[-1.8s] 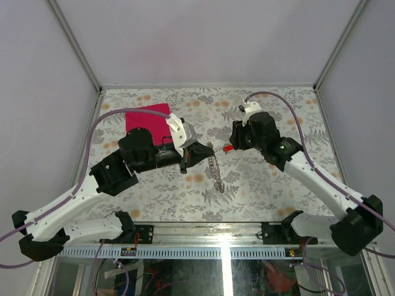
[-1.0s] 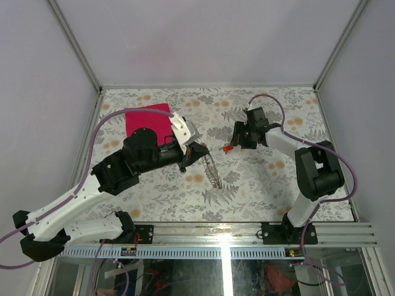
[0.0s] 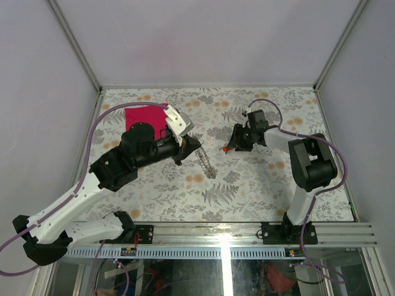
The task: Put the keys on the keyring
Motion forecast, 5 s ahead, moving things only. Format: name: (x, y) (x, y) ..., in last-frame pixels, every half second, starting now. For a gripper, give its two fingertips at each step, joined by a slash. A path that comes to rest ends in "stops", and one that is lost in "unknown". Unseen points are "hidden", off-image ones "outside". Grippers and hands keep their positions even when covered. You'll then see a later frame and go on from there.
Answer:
key with red tag: (227, 149) (227, 149) (226, 149) (228, 149) (231, 149) (214, 178) (218, 188) (219, 187) stops
robot's right gripper: (228, 148)/(236, 150) (229, 146)/(234, 148) (230, 147)/(232, 148) (231, 150)/(231, 150) (235, 147)/(235, 147) (217, 174)/(217, 174) (220, 184)/(220, 184) (225, 176)/(229, 173) (225, 174)/(230, 170) (222, 182)/(227, 177) (223, 184)/(226, 181)

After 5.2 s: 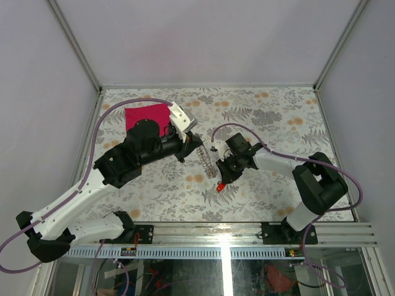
key with red tag: (221, 186) (220, 187) (221, 176) (223, 163) (222, 155) (221, 150) (219, 148) (217, 148) (215, 148) (215, 146) (213, 145)
robot's left gripper: (203, 142)/(203, 142) (203, 142)/(203, 142) (203, 141)/(203, 141) (201, 140)/(201, 140) (201, 141)/(201, 141) (202, 141)/(202, 141) (205, 140)/(205, 140) (209, 142)/(209, 142) stops
robot's right gripper: (223, 183)/(225, 181) (224, 183)/(224, 183) (224, 180)/(224, 180) (224, 163)/(224, 163) (225, 140)/(225, 140) (222, 145)/(222, 145) (222, 142)/(222, 142) (218, 143)/(218, 143) (216, 144)/(216, 144) stops

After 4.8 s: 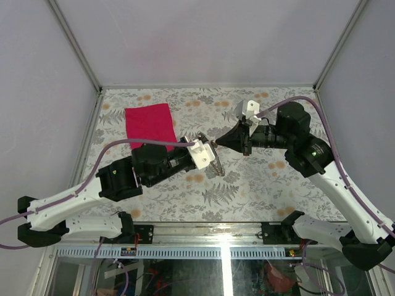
large metal keyring with wire loops: (212, 155) (214, 157) (209, 157) (212, 161) (205, 161) (205, 164) (206, 169) (208, 171) (208, 170) (207, 170) (207, 174)
key with red tag: (214, 145) (212, 146) (204, 147) (205, 150) (209, 152) (212, 159) (210, 160) (212, 161) (213, 160) (214, 161) (216, 166)
robot's left gripper: (211, 143)/(211, 143) (211, 144)/(211, 144) (206, 143)/(206, 143) (205, 145)/(205, 145) (206, 148)/(206, 148) (208, 153)/(208, 153) (209, 153)/(209, 153) (209, 153)/(209, 153) (209, 153)/(209, 153) (208, 148)/(209, 153) (203, 142)/(206, 151)
robot's right gripper: (216, 141)/(216, 141) (214, 141)/(214, 141) (221, 150)/(222, 142) (223, 148)/(225, 138) (220, 150)/(221, 143) (216, 154)/(216, 144) (211, 155)/(211, 147) (211, 155)/(210, 149) (210, 154)/(209, 152) (211, 151)/(211, 151) (220, 156)/(220, 156)

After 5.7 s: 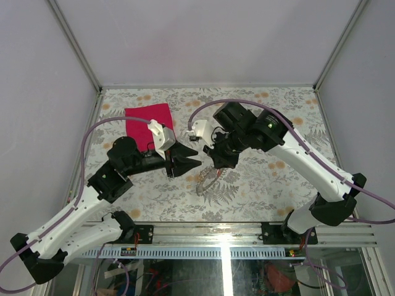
large metal keyring with wire loops: (207, 180) (203, 185) (208, 186) (205, 187) (203, 186) (203, 186) (204, 181) (205, 174) (205, 166) stops
key with red tag: (219, 173) (216, 176) (215, 176) (214, 176) (213, 175) (212, 175) (211, 169) (208, 162) (206, 155) stops
robot's left gripper: (200, 155)/(203, 163) (207, 163)/(208, 168) (209, 166)/(209, 170) (209, 167)/(209, 170) (209, 168)/(209, 170) (208, 169)/(208, 169) (205, 158)/(205, 158) (203, 149)/(203, 149) stops
robot's right gripper: (216, 167)/(216, 167) (212, 171)/(212, 171) (212, 171)/(212, 171) (210, 170)/(210, 170) (209, 170)/(209, 170) (209, 169)/(209, 169) (215, 155)/(219, 146) (219, 136)/(225, 133) (209, 142)/(213, 140) (206, 145)/(209, 143) (206, 144)/(206, 144)

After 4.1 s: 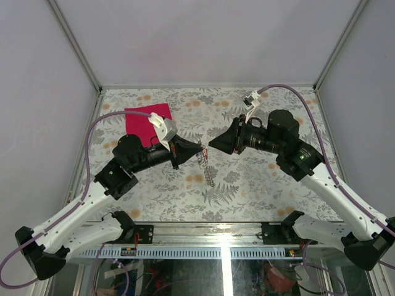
large metal keyring with wire loops: (206, 165) (206, 165) (206, 165) (206, 165) (206, 163) (206, 163) (207, 169) (208, 175) stops
key with red tag: (206, 153) (206, 153) (206, 153) (206, 154) (205, 153) (205, 154) (209, 160) (212, 165) (213, 167) stops
robot's left gripper: (203, 147)/(203, 147) (203, 147)/(203, 147) (203, 147)/(203, 147) (203, 147)/(203, 147) (203, 147)/(203, 147) (203, 147)/(203, 147) (205, 151)/(205, 151) (209, 159)/(209, 159) stops
robot's right gripper: (209, 143)/(213, 140) (206, 145)/(208, 144) (206, 144)/(206, 144) (208, 146)/(208, 146) (207, 146)/(207, 146) (206, 147)/(206, 147) (218, 144)/(222, 137) (218, 156)/(221, 147) (214, 160)/(215, 154) (212, 162)/(213, 156) (210, 163)/(210, 158)

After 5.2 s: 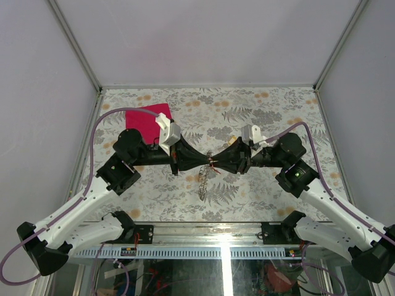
large metal keyring with wire loops: (204, 176) (206, 176) (207, 176) (207, 176) (209, 172) (210, 168) (209, 178) (214, 182) (213, 185) (209, 182) (210, 182)
key with red tag: (215, 168) (214, 174) (215, 172) (216, 169) (216, 166) (215, 162) (216, 172) (221, 175) (219, 179) (217, 175) (218, 175)
robot's left gripper: (211, 161)/(211, 161) (211, 160)/(211, 160) (211, 160)/(211, 160) (211, 160)/(211, 160) (211, 160)/(211, 160) (208, 152)/(209, 159) (207, 149)/(208, 156) (207, 150)/(209, 157) (209, 152)/(210, 160) (212, 158)/(212, 167) (213, 162)/(213, 167)
robot's right gripper: (209, 163)/(209, 159) (211, 166)/(211, 160) (212, 165)/(212, 159) (211, 162)/(212, 157) (210, 161)/(210, 161) (213, 155)/(213, 155) (214, 164)/(214, 164) (219, 168)/(219, 168) (217, 172)/(217, 172) (216, 169)/(216, 169) (215, 168)/(215, 168)

